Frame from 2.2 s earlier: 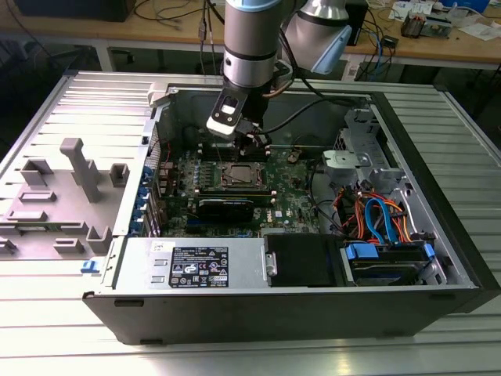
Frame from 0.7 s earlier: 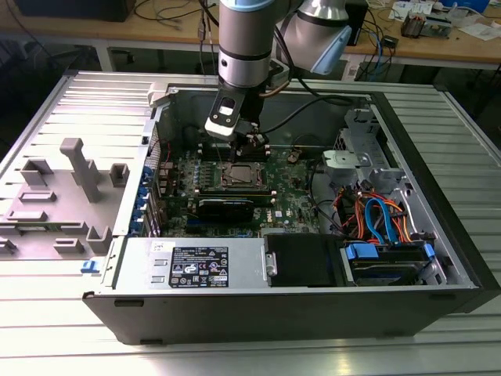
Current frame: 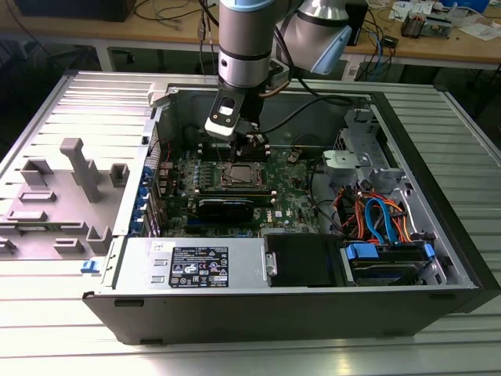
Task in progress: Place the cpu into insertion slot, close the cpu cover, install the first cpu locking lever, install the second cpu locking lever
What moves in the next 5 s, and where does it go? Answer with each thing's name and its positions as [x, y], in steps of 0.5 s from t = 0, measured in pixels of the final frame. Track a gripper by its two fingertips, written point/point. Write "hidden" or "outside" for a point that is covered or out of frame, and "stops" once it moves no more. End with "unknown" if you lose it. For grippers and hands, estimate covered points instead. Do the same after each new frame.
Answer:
gripper: [237, 160]/[236, 160] [236, 160]/[236, 160] [236, 160]/[236, 160] [235, 156]/[235, 156] [235, 156]/[235, 156] [235, 156]/[235, 156] [235, 156]/[234, 156] [235, 156]/[234, 156] [234, 156]/[234, 156] [230, 156]/[230, 156] [222, 156]/[222, 156]

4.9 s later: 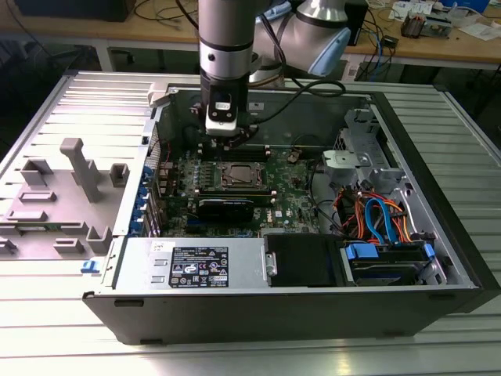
gripper: [224, 156]/[223, 156] [214, 156]/[214, 156] [213, 155]/[212, 155] [212, 149]/[211, 149] [211, 148]/[211, 147] stops

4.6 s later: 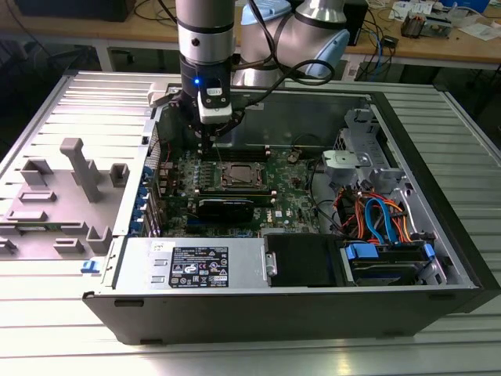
gripper: [208, 148]/[207, 148] [207, 148]/[207, 148] [207, 147]/[207, 147] [207, 149]/[207, 149] [208, 150]/[208, 150] [209, 150]/[208, 150] [209, 147]/[208, 147] [209, 146]/[208, 146] [209, 143]/[209, 143] [211, 142]/[211, 142] [216, 142]/[216, 142]

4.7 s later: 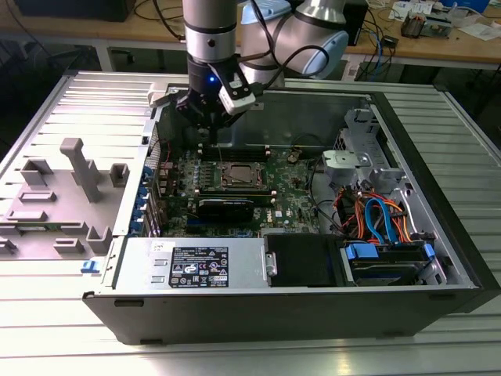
metal cpu locking lever: [220, 153] [226, 154] [232, 155] stops
gripper: [213, 142]/[213, 142] [219, 142]/[219, 142] [223, 142]/[223, 142] [227, 142]/[226, 142] [227, 142]/[227, 142] [227, 142]/[227, 142] [227, 142]/[227, 142] [229, 145]/[229, 145] [232, 147]/[232, 147] stops

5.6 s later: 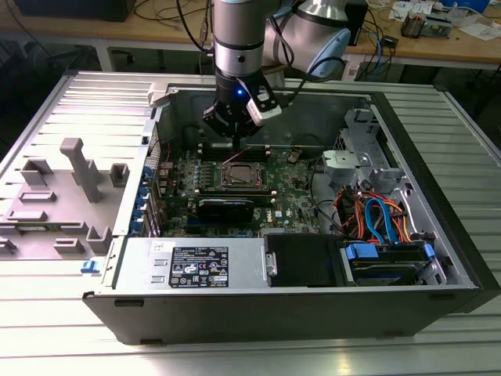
gripper: [236, 150]/[236, 150] [237, 150]/[237, 150] [237, 150]/[237, 150] [237, 150]/[237, 150] [238, 150]/[238, 150] [240, 151]/[239, 151] [241, 152]/[241, 152] [244, 153]/[244, 153] [247, 154]/[246, 154] stops

